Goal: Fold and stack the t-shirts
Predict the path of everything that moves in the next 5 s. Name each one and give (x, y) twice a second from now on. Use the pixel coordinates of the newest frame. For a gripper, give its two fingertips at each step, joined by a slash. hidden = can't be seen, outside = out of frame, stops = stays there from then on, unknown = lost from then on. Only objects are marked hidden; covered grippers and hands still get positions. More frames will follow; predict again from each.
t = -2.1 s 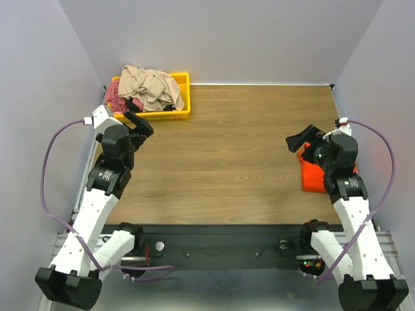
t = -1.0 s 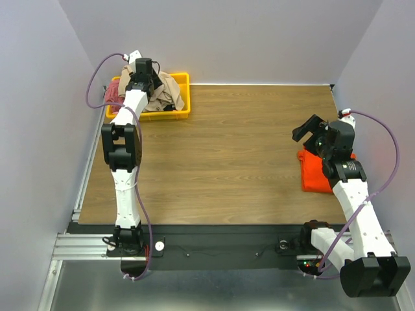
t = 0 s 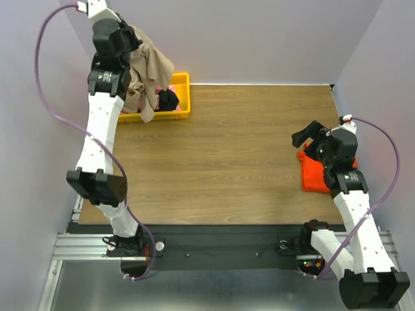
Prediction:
beige t-shirt: (145, 73) (180, 94) (224, 129) (220, 139) (220, 139) (220, 139) (218, 141) (217, 141) (218, 143) (214, 146) (212, 151)
robot's left gripper: (131, 29)/(131, 29) (176, 36)/(177, 36) (232, 87)/(232, 87) (206, 142)/(226, 142) (159, 175)/(177, 164) (180, 167)/(187, 162) (183, 167)/(183, 167) (179, 163)/(179, 163) (167, 133)/(167, 133) (98, 100)/(98, 100) (58, 96)/(58, 96)
robot's right gripper: (294, 134)/(312, 145) (294, 138)/(312, 146) (292, 144)/(311, 154) (279, 159)/(297, 169) (251, 165)/(271, 170) (248, 145)/(267, 153) (247, 143)/(264, 151) (253, 142)/(254, 143) (267, 123)/(267, 123) (317, 89)/(317, 89) (343, 71)/(343, 71)

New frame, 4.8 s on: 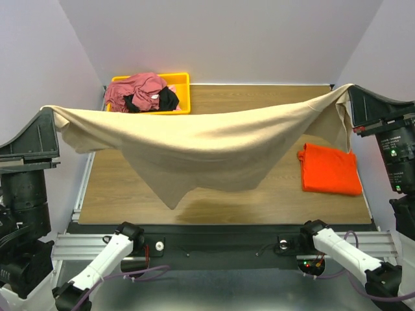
beige t-shirt: (202, 143) (231, 167) (238, 169) (239, 168) (239, 161) (245, 148) (243, 147) (243, 147) (243, 147) (241, 147) (239, 148)
robot's left gripper: (53, 102)/(53, 102) (134, 94)/(134, 94) (147, 147)/(165, 133) (164, 140)/(182, 130) (181, 147)/(199, 140) (201, 166)/(219, 161) (191, 172)/(211, 165) (177, 201)/(192, 194) (188, 199)/(188, 199) (171, 182)/(171, 182) (165, 168)/(165, 168)
robot's right gripper: (348, 82)/(348, 82) (292, 73)/(292, 73) (262, 119)/(282, 123) (262, 171)/(281, 179) (258, 158)/(277, 166) (250, 122)/(269, 126) (256, 128)/(276, 131) (269, 161)/(289, 169) (271, 168)/(290, 178) (275, 181)/(294, 193) (281, 184)/(298, 198)

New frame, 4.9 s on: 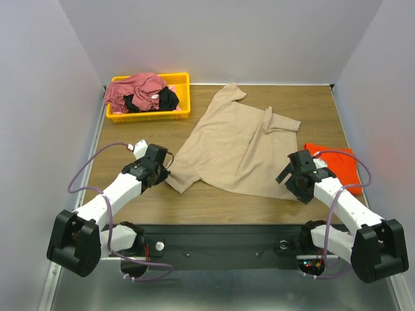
beige t-shirt: (239, 148) (239, 148) (233, 139) (216, 132) (167, 157) (203, 172) (223, 180) (222, 179) (223, 179) stops
robot's left gripper: (163, 175)/(163, 175) (167, 165)/(167, 165) (165, 164)/(165, 164) (139, 118)/(139, 118) (50, 106)/(50, 106) (153, 68)/(153, 68) (184, 115)/(203, 109) (183, 114)/(203, 108) (187, 134)/(207, 129) stops
robot's right gripper: (281, 183)/(298, 197) (285, 189)/(299, 201) (291, 187)/(291, 187) (309, 127)/(309, 127) (336, 111)/(336, 111) (313, 112)/(313, 112) (288, 130)/(307, 141) (275, 146)/(294, 156) (269, 158)/(286, 168) (271, 153)/(289, 163) (274, 143)/(293, 153)

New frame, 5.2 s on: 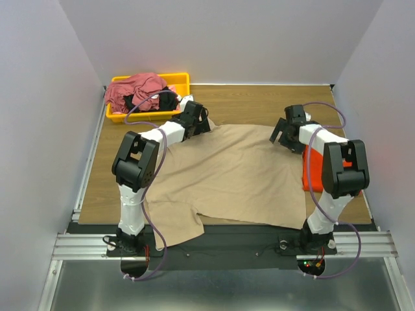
beige t-shirt: (225, 176) (229, 170) (231, 168) (231, 168) (231, 168) (231, 168) (231, 167) stops
robot's left gripper: (186, 132)/(205, 127) (187, 126)/(205, 121) (187, 118)/(205, 113) (185, 137)/(206, 130) (177, 223)/(198, 219) (179, 238)/(194, 235) (188, 237)/(188, 237) (182, 217)/(182, 217) (186, 208)/(186, 208) (183, 201)/(183, 201) (180, 198)/(180, 198)
robot's right gripper: (275, 142)/(293, 151) (278, 133)/(296, 141) (276, 130)/(295, 138) (284, 137)/(302, 147) (284, 153)/(301, 165) (284, 155)/(302, 166) (284, 158)/(302, 171) (278, 179)/(295, 193) (285, 189)/(298, 208) (287, 195)/(299, 215) (293, 200)/(296, 206)

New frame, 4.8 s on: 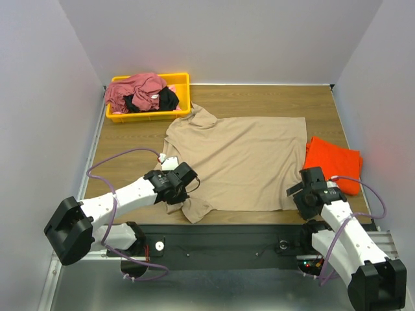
beige t-shirt: (233, 165) (233, 164) (233, 158) (233, 153) (232, 148) (231, 148) (231, 147) (231, 147) (228, 151) (219, 160) (217, 166)
robot's left gripper: (181, 199)/(181, 199) (181, 193)/(181, 193) (185, 174)/(185, 174) (184, 152)/(184, 152) (184, 141)/(184, 141) (178, 141)/(178, 141) (179, 137)/(185, 134) (170, 136)/(188, 125) (165, 163)/(182, 152) (150, 184)/(164, 168) (138, 190)/(152, 172)
robot's right gripper: (288, 195)/(298, 211) (295, 203)/(295, 203) (294, 188)/(294, 188) (295, 173)/(295, 173) (293, 162)/(293, 162) (295, 156)/(295, 156) (289, 155)/(295, 159) (277, 146)/(295, 157) (271, 162)/(289, 172) (266, 169)/(283, 179) (266, 182)/(283, 193)

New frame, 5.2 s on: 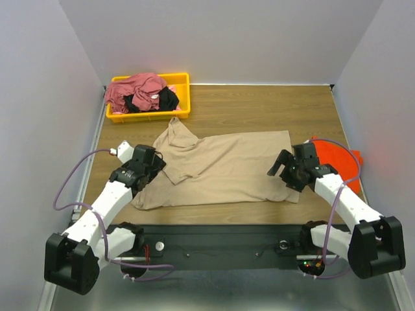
robot's left gripper: (145, 179)/(160, 163) (173, 185)/(184, 179) (179, 176)/(179, 176) (181, 166)/(184, 165) (175, 161)/(195, 154) (173, 168)/(193, 160) (186, 163)/(205, 156) (192, 153)/(211, 147) (159, 181)/(177, 169) (148, 194)/(163, 179) (148, 194)/(164, 179)
robot's right gripper: (268, 173)/(286, 185) (268, 173)/(286, 185) (268, 174)/(286, 185) (268, 174)/(286, 185) (268, 175)/(287, 185) (268, 172)/(287, 182) (268, 172)/(286, 182) (267, 168)/(285, 177) (266, 181)/(284, 191) (266, 179)/(283, 192) (271, 186)/(288, 199)

